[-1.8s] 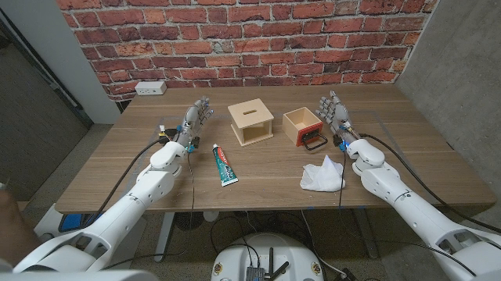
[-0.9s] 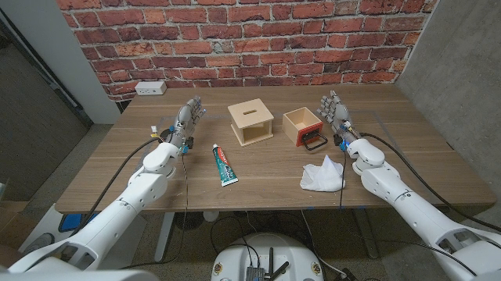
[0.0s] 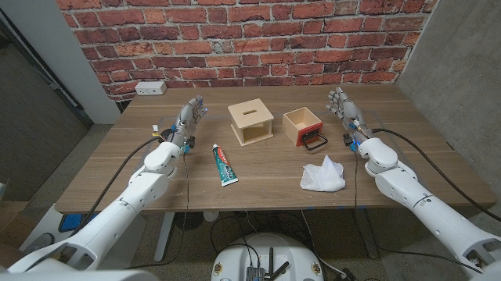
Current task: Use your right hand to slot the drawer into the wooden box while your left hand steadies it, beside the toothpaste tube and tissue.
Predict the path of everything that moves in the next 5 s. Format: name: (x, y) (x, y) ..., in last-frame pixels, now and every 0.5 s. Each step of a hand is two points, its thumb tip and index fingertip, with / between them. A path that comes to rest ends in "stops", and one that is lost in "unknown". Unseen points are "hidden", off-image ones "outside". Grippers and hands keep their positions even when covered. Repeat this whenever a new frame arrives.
right robot hand: (330, 98)/(337, 88) (331, 99)/(334, 87) (331, 99)/(330, 87) (323, 97)/(325, 86) (317, 96)/(320, 86) (313, 103)/(315, 88) (312, 111)/(312, 92) (312, 118)/(309, 96) (314, 123)/(308, 100) (315, 126)/(305, 103) (314, 129)/(302, 107)

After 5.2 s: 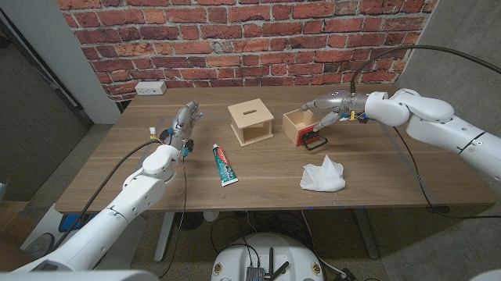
left robot hand: (202, 114)/(196, 99) (201, 114)/(196, 100) (202, 116)/(196, 102) (203, 117)/(196, 103) (203, 118)/(198, 105) (204, 120)/(199, 107) (205, 121)/(200, 108) (206, 121)/(201, 108) stops
right robot hand: (314, 130)/(301, 109) (315, 132)/(298, 114) (316, 134)/(299, 118) (316, 135)/(299, 121) (316, 136)/(298, 122) (315, 137)/(298, 124) stops

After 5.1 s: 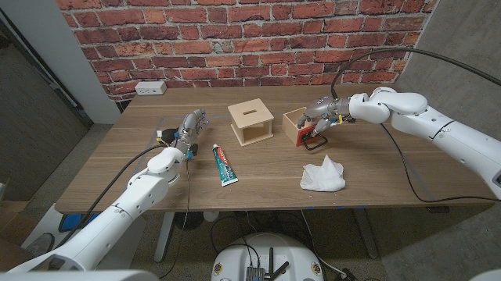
left robot hand: (208, 122)/(204, 110) (209, 122)/(204, 110) (210, 123)/(205, 111) (211, 124)/(205, 112) (210, 125)/(205, 112) (209, 124)/(204, 111) (208, 122)/(204, 109) (207, 118)/(204, 106) (208, 113)/(205, 100) (210, 107)/(210, 95) (212, 103)/(215, 91)

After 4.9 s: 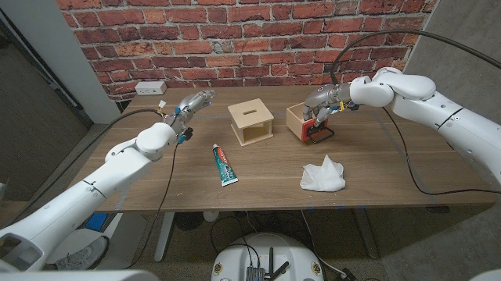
wooden drawer with red front and black handle: (307, 122) (310, 123) (312, 124) (314, 126) (314, 127) (313, 128) (310, 131) (306, 133) (303, 135) (299, 137) (293, 139)
left robot hand: (211, 103)/(214, 91) (216, 101)/(218, 91) (220, 100)/(222, 91) (225, 103)/(227, 92) (229, 105)/(232, 94) (233, 108)/(234, 97) (233, 110)/(234, 99) (233, 112)/(236, 102) (234, 113)/(237, 104) (235, 114)/(239, 106) (236, 115)/(241, 108)
right robot hand: (315, 126)/(306, 122) (318, 126)/(308, 122) (320, 127)/(311, 123) (321, 129)/(312, 124) (321, 131)/(312, 126) (320, 133)/(310, 128) (317, 135)/(307, 130) (314, 138)/(304, 132) (311, 140)/(300, 135) (307, 143)/(297, 137) (301, 145)/(292, 140)

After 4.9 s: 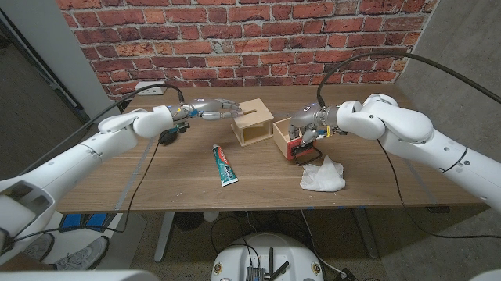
wooden drawer with red front and black handle: (294, 139) (290, 140) (285, 141) (281, 142) (277, 144) (273, 146) (269, 148) stops
right robot hand: (302, 144)/(293, 140) (298, 146)/(288, 141) (293, 147)/(283, 142) (289, 148)/(279, 143) (285, 150)/(276, 144) (281, 152)/(271, 146) (277, 154)/(267, 148) (274, 154)/(266, 149) (273, 154)/(264, 148) stops

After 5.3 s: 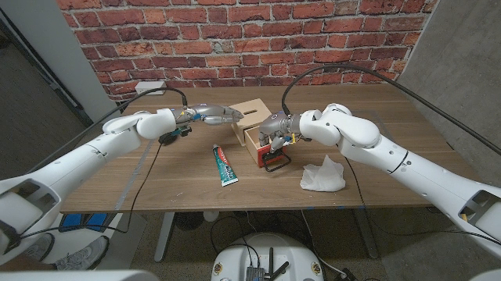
right robot hand: (272, 151)/(262, 146) (272, 150)/(262, 145) (272, 148)/(262, 143) (271, 148)/(262, 142) (271, 148)/(262, 142) (272, 147)/(263, 142) (272, 146)/(263, 141) (270, 146)/(262, 139) stops

